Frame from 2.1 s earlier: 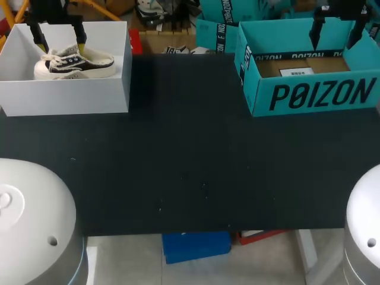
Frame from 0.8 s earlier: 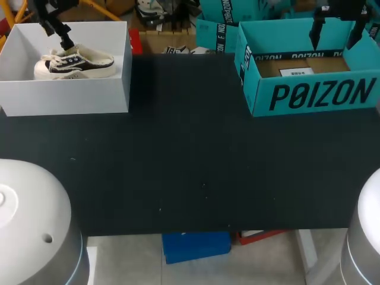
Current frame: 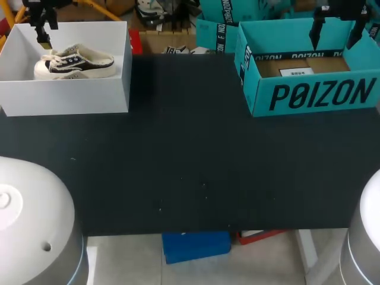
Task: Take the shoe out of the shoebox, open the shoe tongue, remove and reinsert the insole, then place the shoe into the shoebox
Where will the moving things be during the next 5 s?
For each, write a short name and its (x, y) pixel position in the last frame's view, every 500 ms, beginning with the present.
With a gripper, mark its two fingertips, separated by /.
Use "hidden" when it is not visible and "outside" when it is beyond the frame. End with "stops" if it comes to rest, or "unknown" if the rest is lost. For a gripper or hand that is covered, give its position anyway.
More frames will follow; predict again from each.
black and white canvas shoe: (73, 86) (73, 86) (73, 86) (73, 86) (73, 86) (73, 86) (74, 78) (75, 71) (76, 59) (83, 34) (120, 39)
robot's left gripper: (54, 28)/(49, 46) (57, 32)/(55, 51) (72, 48)/(72, 66) (77, 63)/(80, 80) (77, 76)/(78, 89) (78, 83)/(80, 93) (83, 89)/(83, 91) (83, 77)/(83, 79) (81, 55)/(80, 57) (84, 23)/(83, 25) (127, 30)/(127, 32)

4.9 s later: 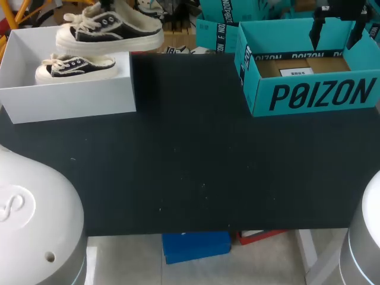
black and white canvas shoe: (110, 32) (159, 65) (170, 94) (169, 123) (166, 133) (164, 138) stops
robot's left gripper: (115, 26)/(115, 28) (161, 56)/(161, 59) (172, 84)/(172, 87) (172, 113)/(172, 115) (169, 127)/(169, 129) (171, 121)/(170, 130) (163, 92)/(162, 110) (176, 95)/(173, 115) (171, 88)/(171, 110) (167, 83)/(167, 103) (167, 83)/(167, 103)

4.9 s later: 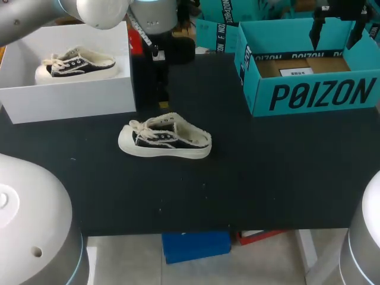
robot's left gripper: (167, 83)/(167, 103) (167, 83)/(165, 105) (135, 91)/(131, 114) (131, 94)/(126, 118) stops
robot's right gripper: (315, 46)/(345, 45) (315, 46)/(345, 45) (315, 46)/(345, 45) (314, 40)/(343, 36) (309, 58)/(332, 42) (321, 73)/(331, 44) (298, 84)/(300, 53) (271, 97)/(273, 67) (261, 109)/(260, 80) (260, 107)/(260, 78) (241, 120)/(245, 93)

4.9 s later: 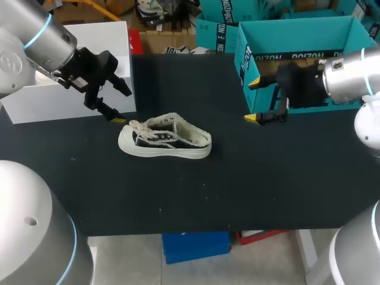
robot's left gripper: (130, 94)/(126, 118) (130, 94)/(126, 118) (130, 94)/(126, 118) (130, 94)/(126, 118) (130, 94)/(126, 118) (130, 94)/(126, 118) (130, 94)/(126, 118) (133, 94)/(128, 117) (167, 94)/(166, 116) (177, 95)/(182, 115) (177, 94)/(183, 114)
robot's right gripper: (245, 117)/(248, 90) (226, 129)/(232, 104) (214, 143)/(218, 119) (205, 150)/(208, 127) (199, 155)/(202, 133) (197, 156)/(201, 134) (195, 157)/(199, 137) stops

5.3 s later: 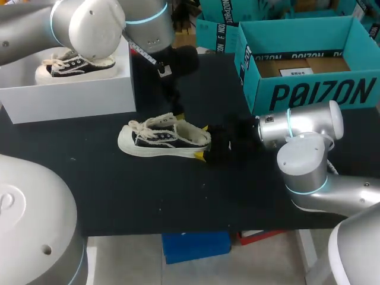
robot's left gripper: (177, 95)/(183, 115) (170, 108)/(188, 124) (165, 113)/(191, 122) (160, 120)/(189, 120) (162, 121)/(192, 125) (163, 123)/(191, 131) (164, 123)/(190, 134) (163, 126)/(182, 134) (172, 128)/(173, 128) (169, 124)/(169, 124) (159, 118)/(159, 118)

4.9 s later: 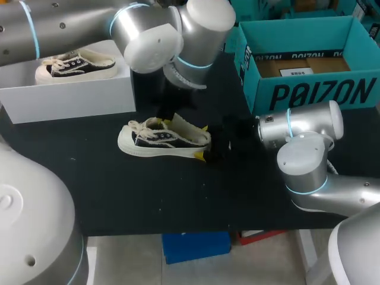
robot's left gripper: (161, 119)/(162, 119) (149, 114)/(149, 114) (139, 111)/(140, 111) (137, 114)/(138, 114) (128, 123)/(128, 123) (124, 128)/(131, 126) (120, 119)/(147, 114) (137, 100)/(164, 105) (154, 87)/(173, 101) (160, 85)/(166, 99) (164, 87)/(164, 95)

